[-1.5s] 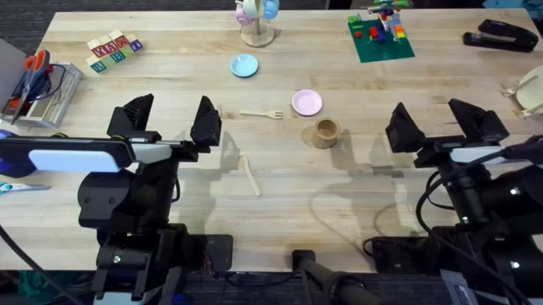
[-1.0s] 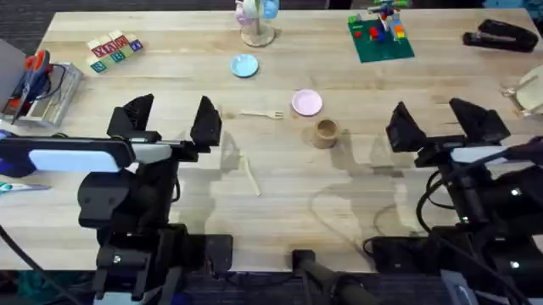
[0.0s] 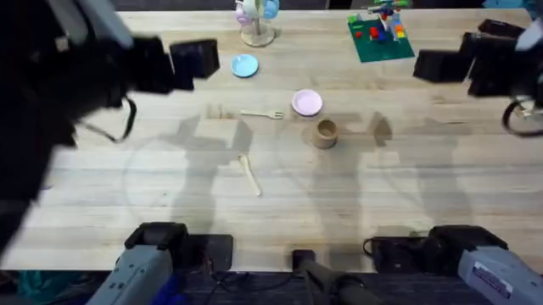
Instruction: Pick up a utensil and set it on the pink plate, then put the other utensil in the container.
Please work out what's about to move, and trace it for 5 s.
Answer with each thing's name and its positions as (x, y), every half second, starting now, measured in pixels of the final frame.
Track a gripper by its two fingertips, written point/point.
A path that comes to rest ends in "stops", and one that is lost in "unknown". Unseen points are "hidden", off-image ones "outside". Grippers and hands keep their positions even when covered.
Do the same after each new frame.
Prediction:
robot's left gripper: (148, 43)/(202, 46) (167, 20)/(218, 21) (212, 31)/(241, 74) (223, 32)/(239, 88) (225, 29)/(239, 85) (245, 57)/(249, 101) (257, 93)/(257, 126) (261, 91)/(260, 122) (264, 95)/(262, 125) (266, 98)/(262, 127) (265, 101)/(263, 124)
robot's right gripper: (423, 61)/(477, 60) (427, 43)/(482, 43) stops

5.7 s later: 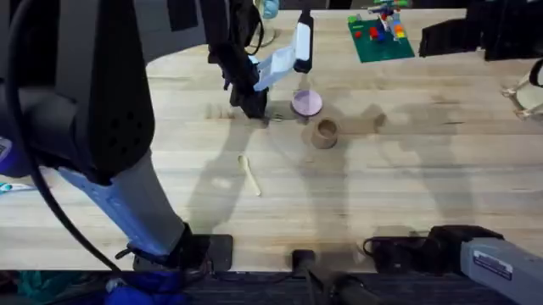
wooden fork: (262, 115) (260, 90) (281, 78) (311, 75) (309, 84) (306, 98) stops
robot's left gripper: (265, 114)/(265, 114) (262, 102)/(262, 102) (290, 72)/(290, 72) (316, 73)/(316, 73) (312, 87)/(312, 87) (310, 98)/(310, 98) (311, 94)/(308, 105) (312, 85)/(306, 114) (310, 68)/(305, 99) (275, 48)/(274, 81) (231, 17)/(237, 56)
robot's right gripper: (427, 46)/(483, 42) (427, 46)/(483, 42) (427, 47)/(483, 41) (427, 47)/(483, 41) (427, 47)/(483, 41) (427, 47)/(483, 41) (427, 47)/(483, 41) (427, 47)/(483, 41) (426, 47)/(483, 41) (426, 48)/(483, 39) (429, 37)/(487, 28)

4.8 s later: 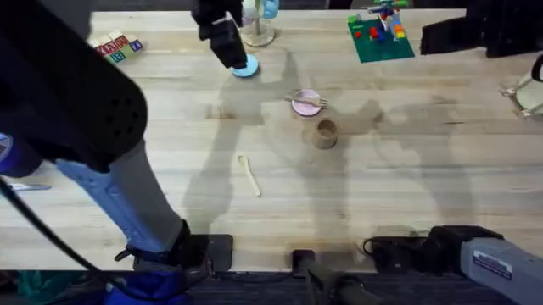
robot's left gripper: (243, 26)/(247, 63) (218, 2)/(227, 47) (175, 2)/(194, 51) (171, 55)/(191, 105) (177, 74)/(196, 117) (175, 76)/(195, 111) (176, 70)/(195, 106) (174, 63)/(193, 100) stops
robot's right gripper: (428, 41)/(485, 32) (429, 34)/(487, 24) (408, 33)/(457, 25) (327, 72)/(364, 45) (271, 127)/(305, 94) (259, 137)/(297, 108) (235, 169)/(271, 140) (233, 179)/(268, 153) (235, 186)/(267, 163) (224, 187)/(257, 167) (241, 179)/(247, 176)

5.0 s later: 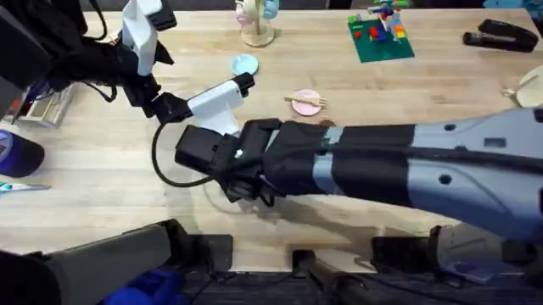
wooden spoon: hidden hidden hidden (376, 26) (415, 5) (411, 14) (384, 22) (367, 46) (343, 77) (339, 89) (333, 97)
robot's left gripper: (174, 64)/(194, 101) (174, 64)/(194, 101) (176, 62)/(195, 99) (214, 44)/(229, 85) (246, 59)/(254, 92) (274, 69)/(276, 105) (276, 84)/(277, 119) (277, 92)/(278, 125) stops
robot's right gripper: (241, 179)/(247, 176) (256, 171)/(256, 171) (288, 107)/(288, 107) (377, 22)/(378, 22) outside (411, 6)/(412, 6) (386, 19)/(387, 19) (370, 47)/(370, 47) (345, 85)/(345, 84) (342, 93)/(342, 93) (333, 102)/(333, 102)

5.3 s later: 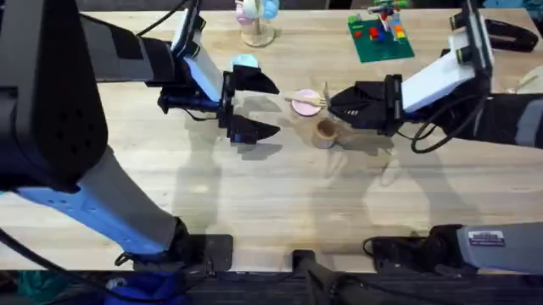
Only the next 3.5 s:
wooden spoon: (328, 103) (327, 107) (326, 111) (324, 115) (320, 123) stops
robot's left gripper: (278, 92)/(278, 125) (278, 92)/(278, 125) (278, 92)/(278, 125) (278, 92)/(278, 125) (278, 92)/(278, 125) (278, 92)/(278, 125) (277, 85)/(278, 120) (263, 57)/(272, 85)
robot's right gripper: (331, 105)/(331, 105) (327, 113)/(327, 113) (327, 116)/(327, 116) (327, 117)/(327, 117) (325, 134)/(329, 101) (326, 127)/(330, 93) (332, 105)/(342, 70) (339, 80)/(358, 57)

